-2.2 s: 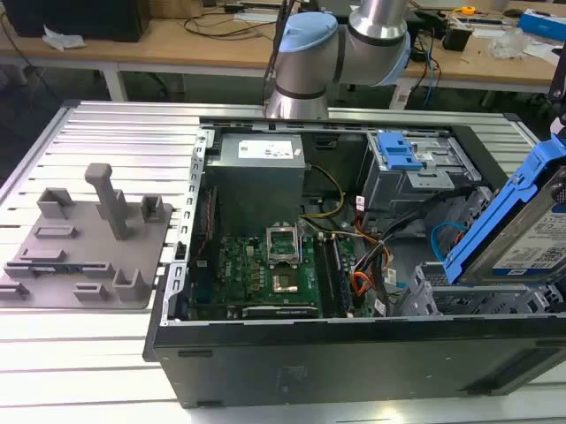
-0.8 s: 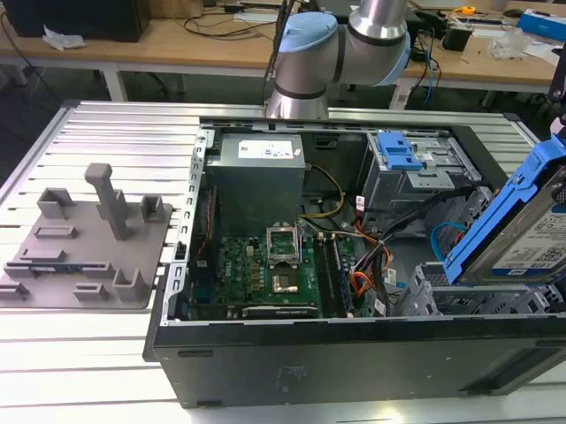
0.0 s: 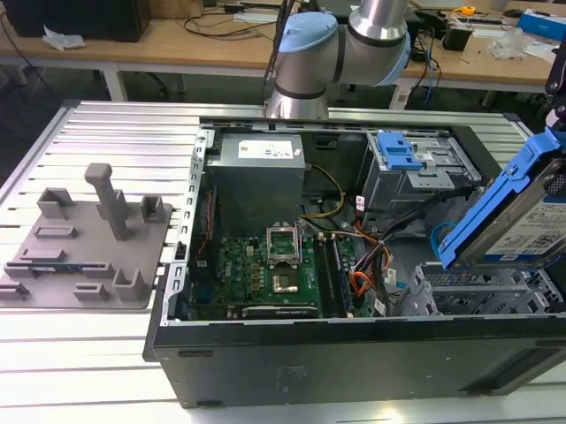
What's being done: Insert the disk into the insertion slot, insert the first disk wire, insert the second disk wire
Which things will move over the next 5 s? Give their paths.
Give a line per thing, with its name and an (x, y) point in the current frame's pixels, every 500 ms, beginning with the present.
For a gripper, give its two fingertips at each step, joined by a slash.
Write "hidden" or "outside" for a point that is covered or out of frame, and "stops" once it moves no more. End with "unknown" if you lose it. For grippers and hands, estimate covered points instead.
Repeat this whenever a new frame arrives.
hard disk in blue caddy: (541, 202) (542, 202) (544, 202) (541, 199) (538, 198) (534, 199) (531, 201) (528, 202) stops
gripper: (540, 168)/(560, 194) (540, 167)/(560, 194) (542, 167)/(562, 194) (541, 167)/(561, 194) (534, 160)/(553, 186) (529, 162)/(547, 187) (525, 167)/(543, 192) (523, 170)/(541, 195) stops

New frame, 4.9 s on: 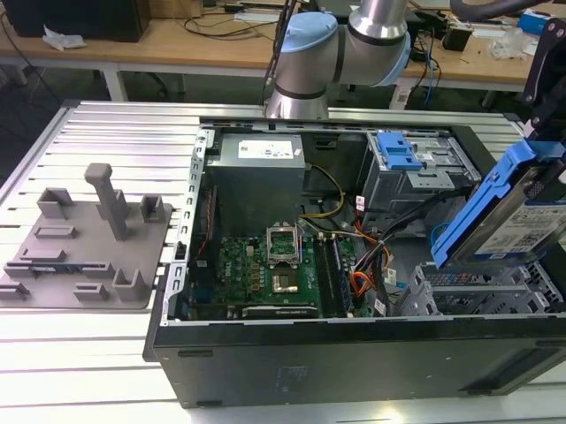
hard disk in blue caddy: (526, 205) (524, 207) (523, 210) (521, 212) (519, 215) (517, 217) (515, 219) (514, 220) (511, 224) (508, 228) (508, 228)
gripper: (521, 173)/(539, 198) (519, 176)/(537, 201) (518, 178)/(535, 203) (516, 180)/(533, 205) (514, 183)/(531, 208) (513, 185)/(529, 210) (512, 188)/(528, 213) (511, 190)/(527, 215) (508, 195)/(523, 219) (504, 199)/(519, 224) (504, 200)/(518, 224)

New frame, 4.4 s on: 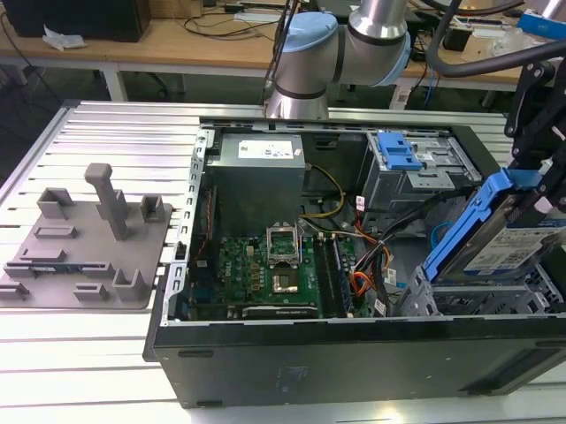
hard disk in blue caddy: (508, 228) (508, 228) (508, 229) (508, 231) (508, 234) (500, 242) (488, 256) (475, 275) (461, 301) (458, 306) (458, 306)
gripper: (505, 199)/(520, 223) (503, 200)/(518, 225) (502, 198)/(517, 223) (501, 202)/(516, 226) (503, 205)/(517, 230) (498, 212)/(511, 237) (493, 219)/(506, 243) (490, 211)/(512, 253) stops

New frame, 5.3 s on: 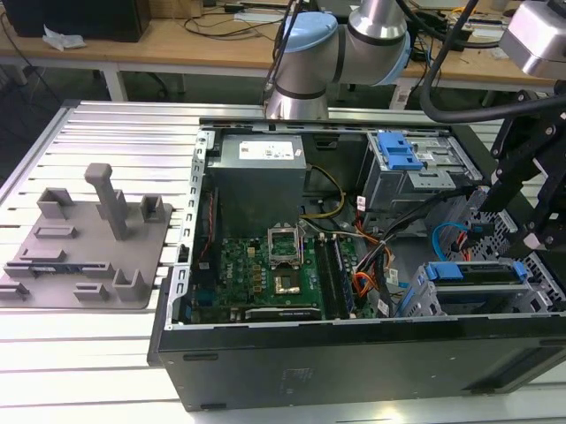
gripper: (491, 213)/(513, 254) (501, 215)/(524, 257) (506, 224)/(531, 264) (508, 233)/(538, 272) (500, 222)/(529, 256) (493, 205)/(519, 234) (505, 205)/(532, 233) (507, 208)/(532, 233) (500, 205)/(517, 221) (495, 206)/(510, 222) (488, 209)/(502, 225)

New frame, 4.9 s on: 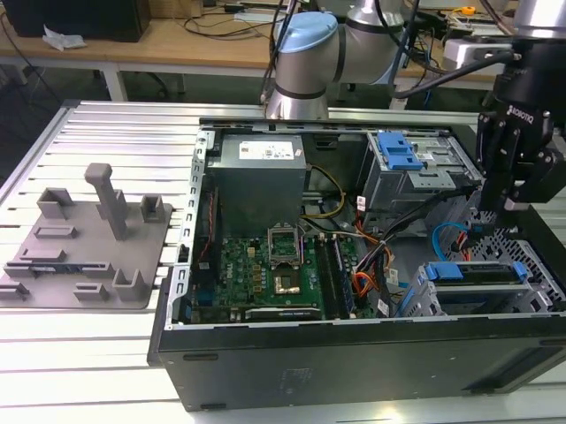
gripper: (489, 209)/(503, 225) (483, 212)/(496, 228) (484, 215)/(496, 231) (482, 216)/(494, 231) (479, 212)/(490, 227) (478, 214)/(490, 229) (478, 216)/(490, 230) (476, 215)/(487, 227) (478, 217)/(487, 227) (479, 219)/(488, 228) (481, 222)/(490, 230)

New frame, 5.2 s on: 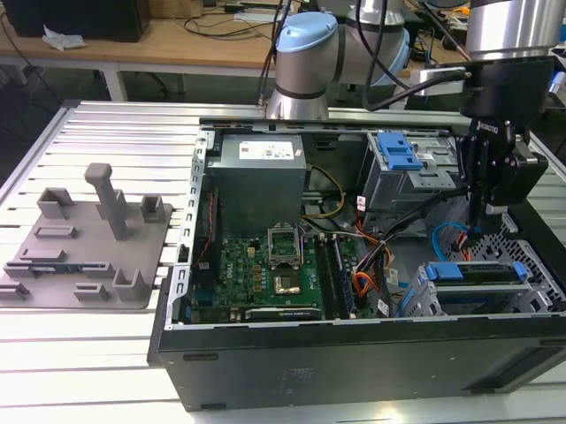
gripper: (481, 222)/(491, 231) (480, 221)/(490, 229) (480, 221)/(490, 229) (484, 224)/(487, 226) (486, 224)/(489, 226) (488, 224)/(491, 227) (488, 228)/(491, 230) (488, 231)/(492, 234) stops

